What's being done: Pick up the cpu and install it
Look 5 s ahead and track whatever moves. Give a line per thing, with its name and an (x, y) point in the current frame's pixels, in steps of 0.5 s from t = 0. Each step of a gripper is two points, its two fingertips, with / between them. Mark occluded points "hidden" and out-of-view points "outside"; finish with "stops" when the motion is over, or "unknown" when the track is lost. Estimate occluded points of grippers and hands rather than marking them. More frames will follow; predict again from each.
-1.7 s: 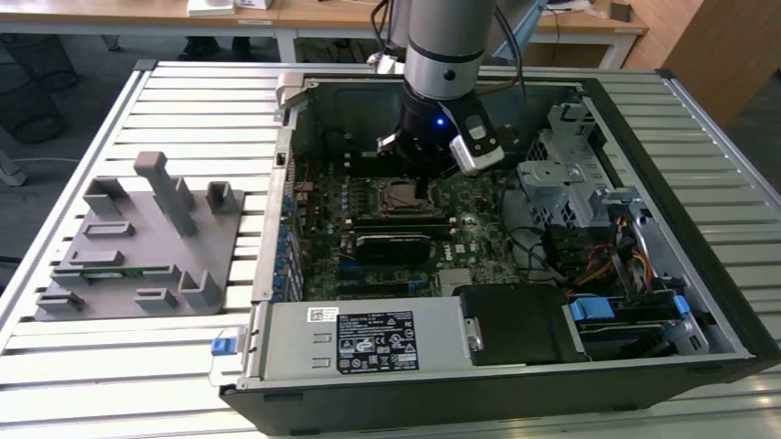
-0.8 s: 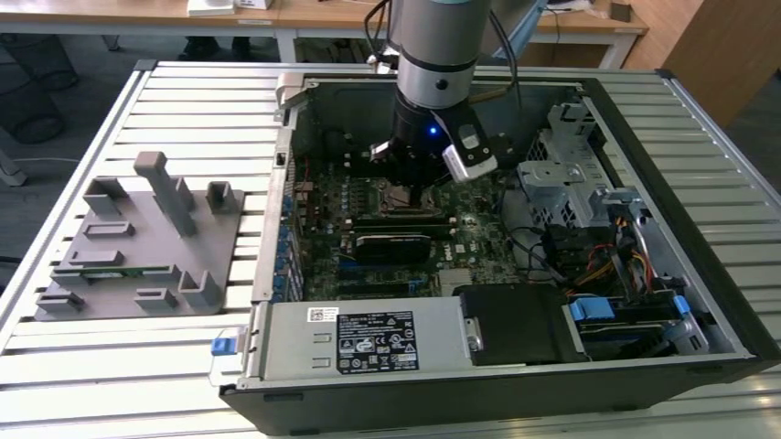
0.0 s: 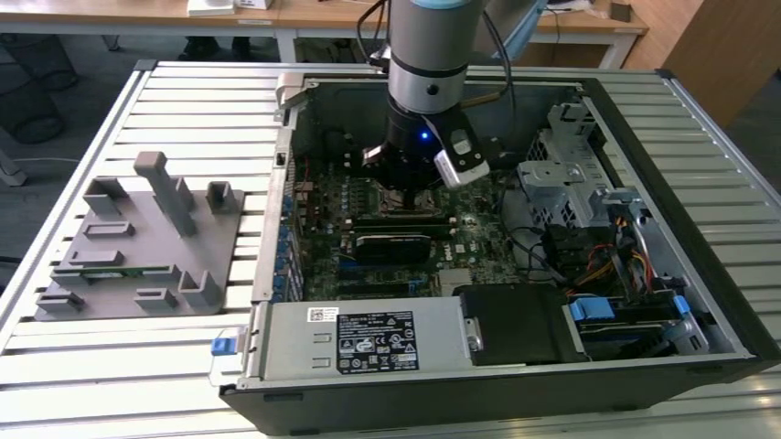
gripper: (405, 211)/(405, 211) (403, 214)/(402, 214) (402, 215)/(402, 215) (399, 217)/(399, 217) (395, 220)/(395, 220) (389, 220)/(388, 220) (387, 222)/(386, 222) stops

